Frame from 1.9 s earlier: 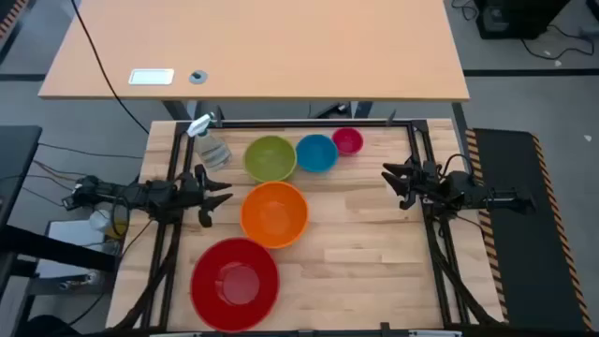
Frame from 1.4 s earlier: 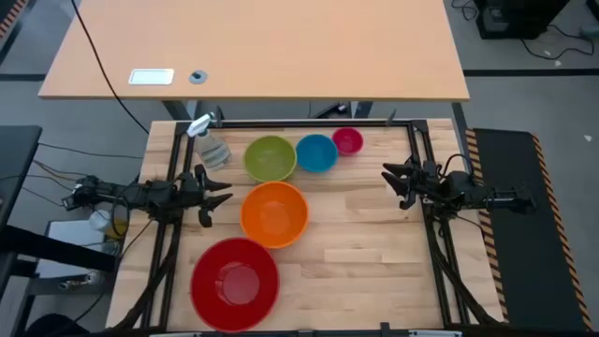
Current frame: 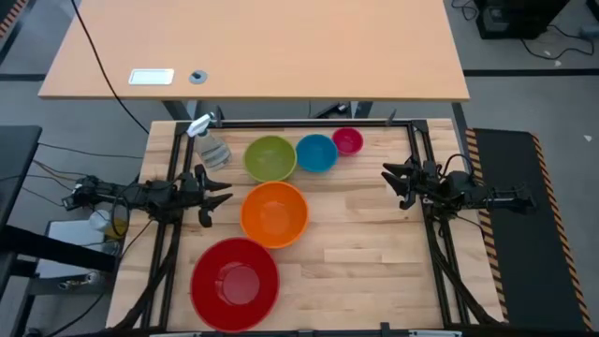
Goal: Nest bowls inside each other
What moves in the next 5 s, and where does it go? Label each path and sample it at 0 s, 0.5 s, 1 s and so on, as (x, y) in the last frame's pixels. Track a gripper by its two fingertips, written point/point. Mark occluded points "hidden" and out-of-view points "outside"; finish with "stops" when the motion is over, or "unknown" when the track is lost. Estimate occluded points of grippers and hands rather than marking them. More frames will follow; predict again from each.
orange bowl: (274, 214) (274, 214) (274, 214) (274, 214) (274, 214) (274, 214) (274, 214) (274, 214) (274, 214) (280, 203) (279, 208)
robot's left gripper: (231, 187)/(232, 195) (231, 187)/(232, 195) (231, 186)/(232, 194) (228, 183)/(227, 190) (235, 193)/(234, 201) (251, 206)/(251, 215) (258, 219)/(258, 229) (257, 219)/(259, 228) (245, 224)/(246, 233) (242, 236)/(242, 245) (226, 243)/(228, 252)
robot's right gripper: (382, 172)/(383, 165) (382, 172)/(383, 165) (388, 164)/(390, 157) (402, 150)/(403, 145) (352, 174)/(353, 167) (316, 197)/(317, 189) (302, 193)/(306, 181) (312, 214)/(308, 203) (312, 225)/(304, 217) (305, 221)/(303, 219) (304, 226)/(303, 225)

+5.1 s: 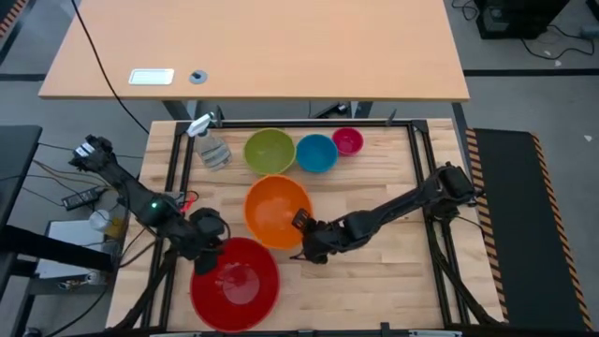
red bowl: (235, 285) (235, 285) (235, 285) (242, 268) (256, 256) (261, 254) stops
orange bowl: (278, 212) (259, 251) (248, 288) (242, 259) (253, 259) (260, 257) stops
robot's left gripper: (222, 244)/(223, 252) (216, 244)/(218, 253) (218, 216)/(219, 226) (220, 215)/(221, 224) (219, 216)/(220, 225) (220, 216)/(221, 226) (229, 214)/(231, 224) (234, 196)/(238, 205) (240, 203)/(244, 211) stops
robot's right gripper: (301, 230)/(301, 230) (289, 274)/(289, 274) (279, 306)/(279, 306) (267, 284)/(266, 283) (275, 289)/(269, 284) (273, 294)/(267, 287) (274, 242)/(270, 234) (293, 182)/(292, 172) (288, 175)/(285, 163) (287, 172)/(285, 168) (284, 174)/(283, 173)

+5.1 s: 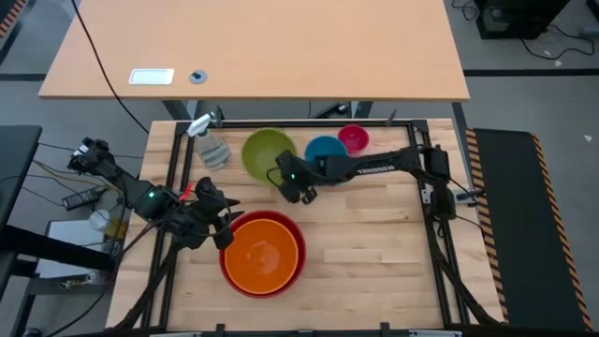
green bowl: (269, 156) (264, 205) (265, 247) (259, 247) (262, 250) stops
blue bowl: (326, 154) (326, 154) (326, 154) (326, 154) (326, 154) (326, 154) (326, 154) (325, 151) (322, 148) (315, 158) (296, 190)
robot's left gripper: (240, 202)/(244, 211) (245, 192)/(248, 202) (246, 192)/(250, 202) (249, 198)/(252, 208) (249, 198)/(252, 208) (250, 201)/(253, 211) (252, 203)/(255, 213) (253, 195)/(257, 205) (253, 196)/(257, 205) (256, 207)/(258, 217) (259, 193)/(262, 203)
robot's right gripper: (283, 179)/(282, 178) (285, 226)/(285, 225) (292, 264)/(291, 263) (285, 264)/(282, 262) (286, 265)/(278, 259) (298, 192)/(294, 184) (322, 171)/(322, 162) (329, 173)/(328, 165) (328, 172)/(327, 164) (322, 175)/(321, 174) (310, 209)/(309, 209)

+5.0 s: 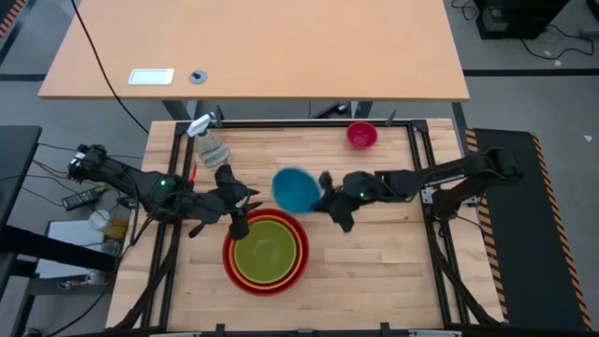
blue bowl: (296, 190) (276, 226) (267, 242) (267, 247) stops
small pink bowl: (361, 136) (361, 136) (361, 136) (361, 136) (361, 136) (361, 136) hidden hidden hidden (312, 181) (283, 232)
robot's left gripper: (259, 193)/(262, 203) (268, 181)/(272, 191) (267, 187)/(270, 197) (267, 187)/(271, 199) (266, 189)/(269, 203) (264, 186)/(268, 200) (264, 186)/(268, 200) (262, 187)/(266, 200) (262, 187)/(266, 200) (262, 188)/(266, 202) (262, 192)/(264, 206)
robot's right gripper: (310, 209)/(309, 209) (298, 244)/(297, 244) (287, 258)/(285, 257) (288, 260)/(284, 256) (288, 229)/(283, 221) (321, 160)/(322, 152) (354, 142)/(358, 133) (364, 143)/(367, 138) (357, 156)/(357, 155) (318, 196)/(318, 194) (294, 246)/(293, 245)

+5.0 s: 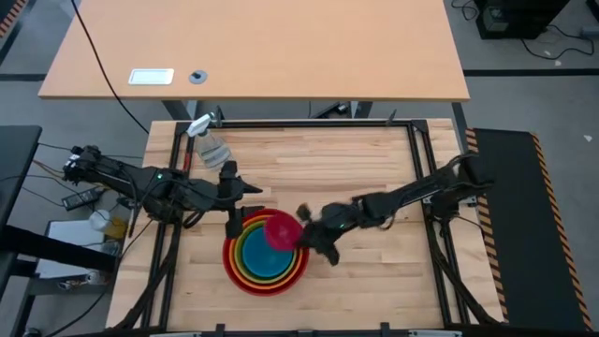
small pink bowl: (283, 232) (265, 252) (269, 251) stops
robot's left gripper: (262, 192)/(264, 206) (261, 192)/(264, 206) (261, 194)/(263, 207) (257, 206)/(258, 221) (248, 203)/(249, 217) (241, 204)/(241, 216) (239, 213)/(239, 225) stops
robot's right gripper: (294, 246)/(293, 245) (277, 265)/(276, 264) (282, 262)/(275, 255) (294, 225)/(292, 216) (329, 192)/(331, 182) (355, 184)/(357, 174) (364, 183)/(366, 174) stops

